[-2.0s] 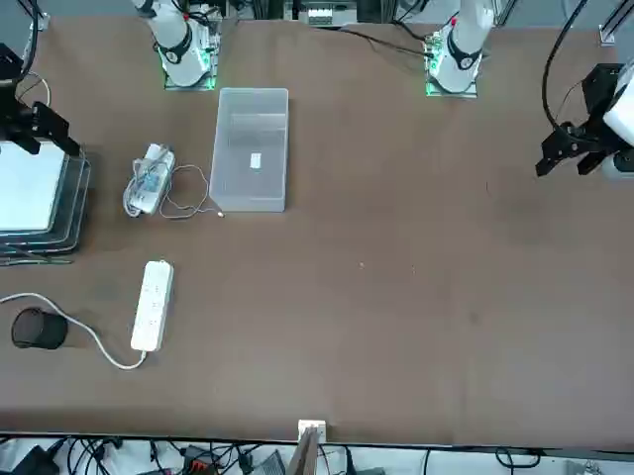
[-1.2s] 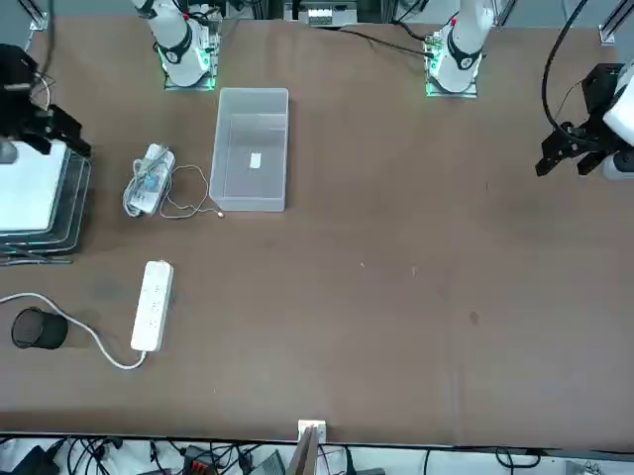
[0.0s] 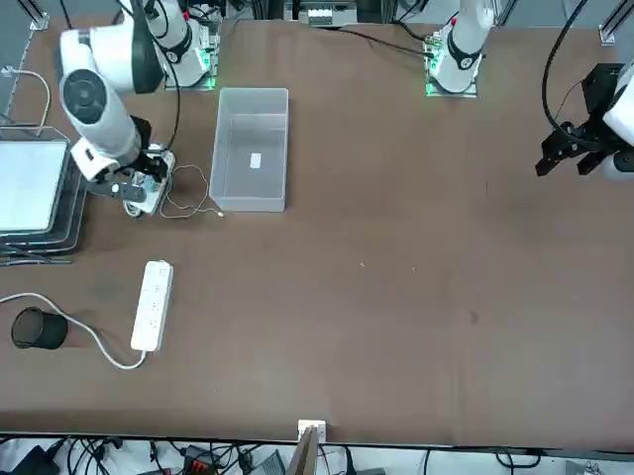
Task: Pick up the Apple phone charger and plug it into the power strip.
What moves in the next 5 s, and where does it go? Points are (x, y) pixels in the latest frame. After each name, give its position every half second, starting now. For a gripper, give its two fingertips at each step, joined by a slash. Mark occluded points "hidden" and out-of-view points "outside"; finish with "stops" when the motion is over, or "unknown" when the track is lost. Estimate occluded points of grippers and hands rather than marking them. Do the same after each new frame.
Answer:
Apple phone charger with white cable: (151, 183) (151, 183) (151, 183) (151, 183) (151, 183) (151, 183) (151, 183) (151, 184) (152, 184) (149, 186) (148, 199)
left gripper: (162, 180)/(136, 177) (166, 185)/(141, 179) (163, 186)/(141, 178) (163, 186)/(141, 178) (163, 186)/(142, 179) (161, 185)/(143, 180) (160, 185)/(144, 180) (160, 186)/(144, 181) (160, 186)/(145, 181) (157, 188)/(142, 183) (156, 200)/(141, 195)

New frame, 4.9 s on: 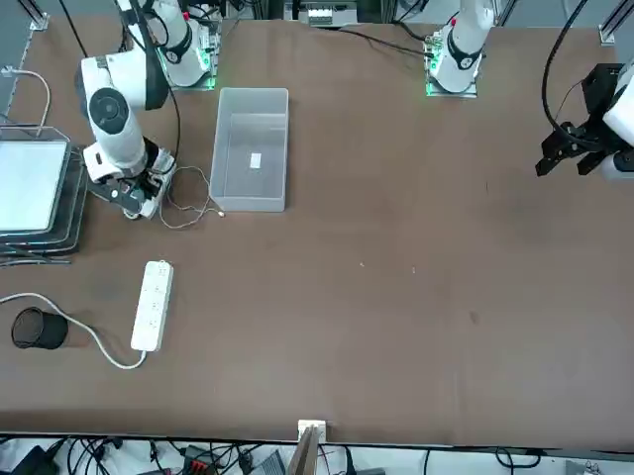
Apple phone charger with white cable: (147, 193) (151, 216) (157, 241) (156, 252) (156, 260) (156, 266) stops
left gripper: (155, 194)/(140, 189) (159, 216)/(144, 212) (164, 240)/(150, 237) (161, 250)/(148, 248) (163, 260)/(149, 258) (164, 267)/(149, 265) stops

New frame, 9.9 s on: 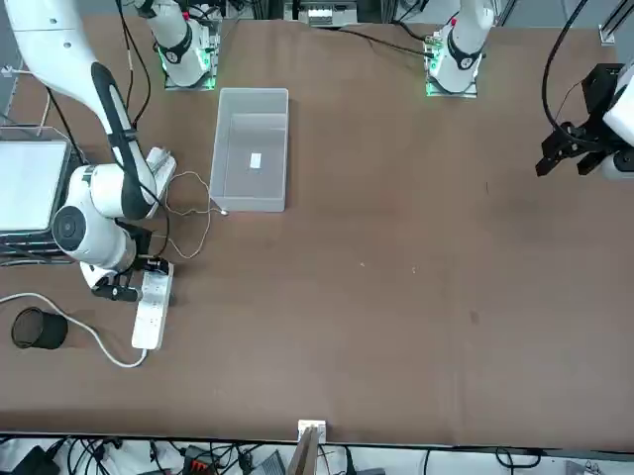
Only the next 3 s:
left gripper: (168, 272)/(146, 267) (153, 265)/(126, 260) (138, 258)/(107, 252) (121, 237)/(85, 231) (102, 204)/(62, 200) (89, 179)/(47, 175) (85, 167)/(42, 163)

